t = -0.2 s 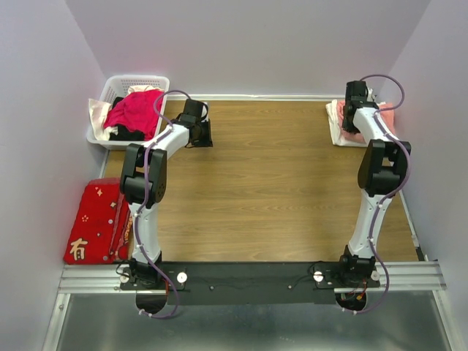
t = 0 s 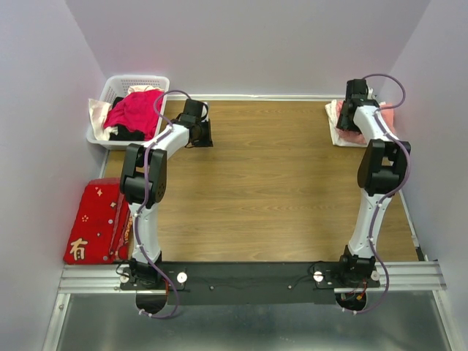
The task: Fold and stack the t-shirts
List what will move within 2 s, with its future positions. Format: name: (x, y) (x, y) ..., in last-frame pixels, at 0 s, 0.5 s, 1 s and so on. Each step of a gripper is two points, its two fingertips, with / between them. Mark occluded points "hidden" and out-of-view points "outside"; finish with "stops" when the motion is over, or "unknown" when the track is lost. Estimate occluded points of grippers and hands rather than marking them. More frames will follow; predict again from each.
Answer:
robot's left gripper: (209, 145)/(212, 145) (207, 134)/(210, 134) (206, 130)/(209, 130) (195, 133)/(207, 133) (187, 135)/(207, 134)
robot's right gripper: (345, 130)/(359, 133) (338, 103)/(353, 108) (296, 124)/(311, 125) (257, 135)/(279, 132) (249, 133)/(271, 129)

